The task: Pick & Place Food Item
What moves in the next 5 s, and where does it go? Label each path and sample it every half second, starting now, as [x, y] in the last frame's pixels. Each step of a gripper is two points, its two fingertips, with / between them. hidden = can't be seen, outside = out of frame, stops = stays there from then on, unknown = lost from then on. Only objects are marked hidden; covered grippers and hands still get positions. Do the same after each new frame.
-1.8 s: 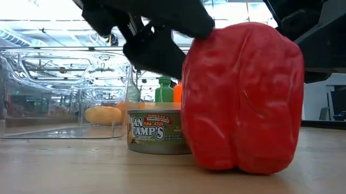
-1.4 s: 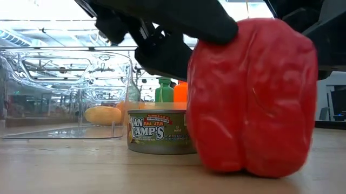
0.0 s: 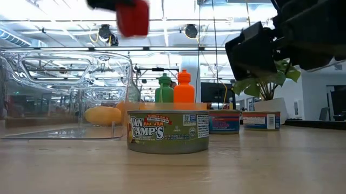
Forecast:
red bell pepper: [133, 16] [103, 79] [107, 96] [111, 103] stops
yellow potato: [103, 116] [103, 116] [108, 116] [112, 116] stops
robot's left gripper: [133, 15]/[136, 6] [100, 75]/[110, 71] [106, 96]/[116, 93] [109, 106]/[120, 104] [109, 99]/[122, 94] [112, 80]/[123, 72] [109, 61]/[112, 44] [116, 24]/outside [110, 29]/[96, 7] [111, 36]/[103, 16] [111, 37]/[103, 17]
robot's right gripper: [275, 59]/[233, 75] [274, 63]/[232, 77] [273, 63]/[233, 76] [273, 64]/[233, 77] [273, 64]/[233, 77] [273, 64]/[233, 77] outside outside outside [264, 56]/[254, 53] [276, 114]/[268, 106]

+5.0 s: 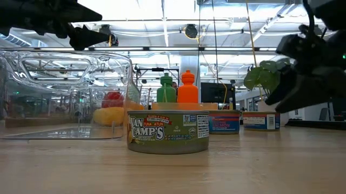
blue and pink salmon can: [261, 121] [261, 121] [275, 123] [292, 124] [292, 124] [285, 123] [309, 124] [331, 126] [334, 126] stops
robot's right gripper: [276, 114]/[268, 106] [273, 124]/[267, 115] [305, 109]/[281, 119] [277, 57]/[259, 62] [283, 115]/[274, 108] [277, 115]/[273, 106] [302, 127]/[296, 129] [303, 78]/[289, 103] [306, 82]/[292, 90] [322, 116]/[306, 115] [324, 113]/[307, 115]

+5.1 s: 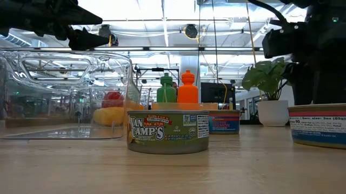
blue and pink salmon can: [334, 126] [329, 126] [316, 125] [308, 124] [309, 112] [296, 113] [280, 119] [270, 122] [270, 122] [271, 114] [276, 112]
robot's right gripper: [320, 118]/[304, 117] [316, 131]/[304, 124] [323, 137]/[317, 129] [326, 135]/[323, 130] [327, 133]/[327, 133] [328, 138]/[328, 138] [290, 112]/[289, 111] [303, 130]/[289, 128] [283, 111]/[269, 106] [299, 131]/[283, 125] [329, 141]/[305, 139]

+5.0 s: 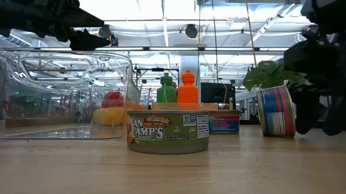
blue and pink salmon can: [276, 112] [276, 111] [270, 111] [271, 111] [263, 111] [265, 112] [264, 112] [264, 110] [264, 108] [251, 76] [230, 26]
robot's left gripper: [112, 42]/[105, 23] [112, 42]/[105, 23] [112, 42]/[105, 23] [112, 42]/[105, 23] [112, 42]/[105, 23] [112, 42]/[105, 23] [112, 42]/[105, 23] [112, 42]/[105, 23] [113, 36]/[107, 11] [128, 39]/[120, 10] [180, 3]/outside
robot's right gripper: [329, 141]/[305, 139] [308, 119]/[293, 117] [278, 110]/[261, 110] [296, 70]/[269, 80] [317, 103]/[282, 98] [296, 102]/[280, 96] [290, 92]/[274, 87] [280, 109]/[269, 104] [283, 107]/[270, 107] [256, 45]/[246, 48] [241, 14]/[234, 19]

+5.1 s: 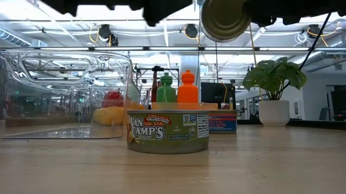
blue and pink salmon can: [225, 16] [226, 18] [227, 17] [227, 7] [224, 5] [178, 7] [110, 58] [90, 100] [90, 116] stops
blue and pink salmon can: [217, 122] [217, 122] [217, 122] [217, 122] [217, 122] [217, 122] [217, 122] [217, 122] [217, 122] [217, 122] [228, 112]
large clear plastic bin: [64, 94] [64, 94] [64, 94] [64, 94] [64, 94] [64, 94] [64, 94] [69, 96] stops
robot's left gripper: [192, 0]/outside [205, 10]/outside [203, 13]/outside [205, 11]/outside [211, 5]/outside outside [101, 49]/[101, 57] [92, 95]/[90, 105] [91, 109]/[91, 123] [134, 57]/[137, 50] [158, 7]/outside
robot's right gripper: [241, 12]/[234, 17] [242, 10]/[234, 16] [243, 7]/[235, 15] outside/[238, 6] outside outside/[229, 6] outside/[231, 13] outside/[231, 14] outside/[231, 18] [246, 82]/[235, 85] [258, 128]/[238, 124]

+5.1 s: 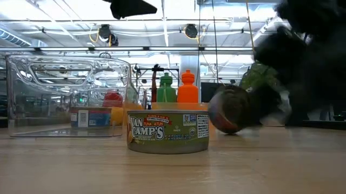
blue and pink salmon can: [230, 110] [236, 110] [228, 111] [220, 112] [213, 112] [210, 112] [210, 112] [209, 99] [211, 66] [214, 33] [209, 20]
robot's left gripper: [158, 11]/outside [159, 23]/[165, 4] [161, 26]/[166, 2] [167, 52]/[177, 37] [168, 51]/[178, 36] [169, 50]/[179, 34] [169, 49]/[179, 33] [169, 49]/[179, 33] [171, 49]/[179, 30] [190, 35]/[194, 15] [198, 27]/outside
robot's right gripper: [280, 137]/[251, 135] [300, 133]/[264, 132] [252, 105]/[237, 100] [237, 98]/[236, 92] [231, 91]/[236, 94] [210, 106]/[223, 108] [209, 112]/[222, 112] [214, 114]/[220, 113] [217, 67]/[217, 70] [232, 24]/[226, 34] [229, 6]/[223, 20]

